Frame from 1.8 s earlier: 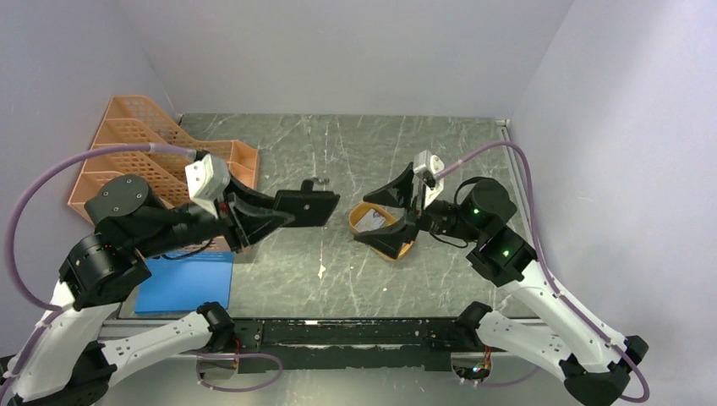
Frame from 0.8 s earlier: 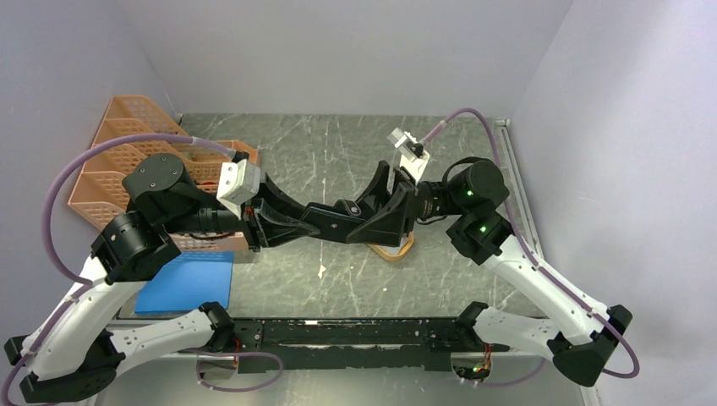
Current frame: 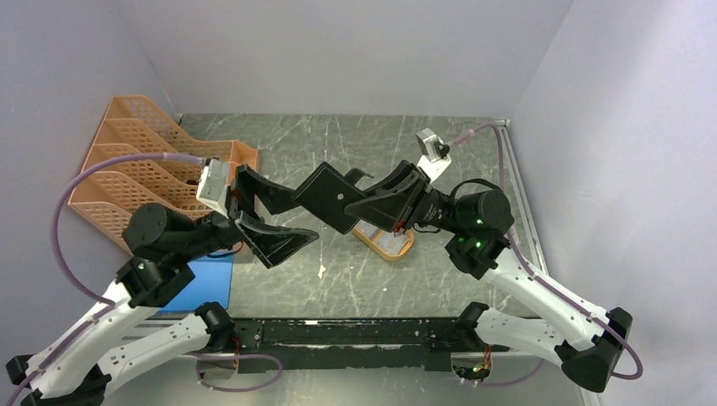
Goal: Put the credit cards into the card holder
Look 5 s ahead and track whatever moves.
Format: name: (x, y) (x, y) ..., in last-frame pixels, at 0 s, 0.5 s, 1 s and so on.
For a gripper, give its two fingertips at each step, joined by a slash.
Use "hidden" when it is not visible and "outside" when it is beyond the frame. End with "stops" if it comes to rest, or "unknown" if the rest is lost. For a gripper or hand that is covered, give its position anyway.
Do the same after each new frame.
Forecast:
black card holder: (332, 197) (336, 173) (330, 172) (321, 176) (311, 186) (311, 192) (309, 194) (307, 196) (308, 191) (310, 185) (310, 184)
robot's left gripper: (313, 196)/(319, 230) (338, 178)/(336, 191) (339, 178)/(339, 179) (312, 176)/(313, 178) (313, 192)/(315, 194) (312, 195)/(314, 197) (311, 198)/(312, 200) (309, 200)/(310, 202) (309, 191)/(311, 193) (313, 187)/(316, 189) (313, 188)/(316, 190)
robot's right gripper: (345, 204)/(344, 200) (348, 181)/(346, 178) (346, 181)/(346, 178) (370, 186)/(377, 175) (344, 182)/(353, 175) (348, 179)/(354, 175) (349, 178)/(353, 174) (348, 178)/(348, 178) (344, 181)/(344, 180) (330, 179)/(330, 179) (326, 181)/(326, 181)

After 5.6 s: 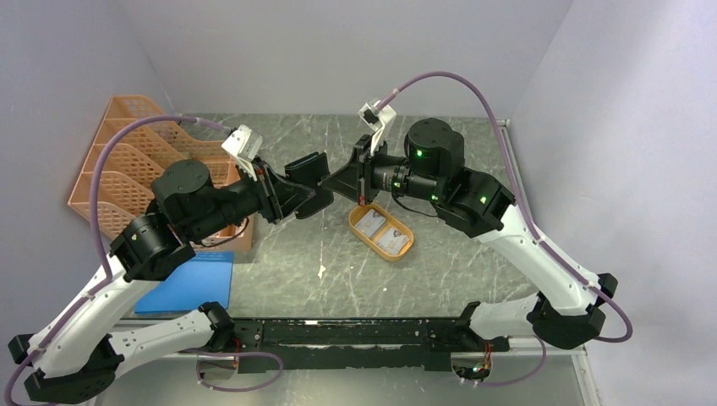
black card holder: (309, 185) (309, 185) (308, 184) (308, 185) (307, 185) (291, 195) (301, 214) (316, 233) (315, 233) (314, 232) (317, 219)
robot's left gripper: (311, 188)/(314, 190) (310, 187)/(313, 189) (311, 188)/(314, 190) (312, 189)/(315, 192) (313, 189)/(315, 191) (288, 192)/(291, 193) (311, 245)/(314, 246) (316, 236)/(318, 237) (313, 233)/(313, 236) (318, 235)/(318, 239) (316, 226)/(314, 245)
robot's right gripper: (323, 183)/(323, 182) (321, 183)/(321, 183) (319, 184)/(320, 183) (317, 185)/(318, 184) (316, 185)/(317, 184) (318, 224)/(339, 200) (345, 249)/(369, 231) (343, 239)/(357, 225) (345, 255)/(338, 236) (338, 244)/(332, 234) (313, 247)/(312, 245)

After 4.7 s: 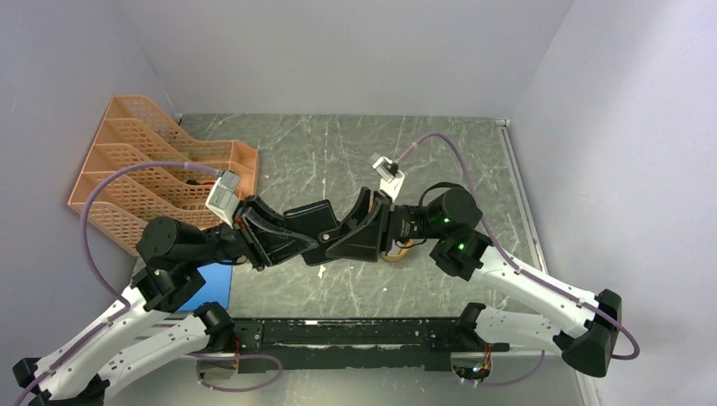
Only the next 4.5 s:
black card holder: (314, 232) (319, 211) (317, 216) (318, 209) (330, 185) (335, 187) stops
robot's left gripper: (319, 235)/(319, 239) (298, 207)/(303, 234) (231, 207)/(257, 208) (244, 219)/(271, 220) (253, 223)/(280, 224) (257, 224)/(284, 225) (250, 225)/(281, 225) (248, 211)/(283, 209) (260, 178)/(295, 183) (261, 173)/(296, 178)
robot's right gripper: (326, 250)/(321, 241) (312, 238)/(314, 235) (320, 229)/(325, 228) (313, 217)/(317, 218) (324, 188)/(331, 191) (331, 193)/(345, 199) (378, 166)/(401, 180) (402, 131)/(436, 141) (429, 168)/(464, 171) (438, 156)/(471, 161)

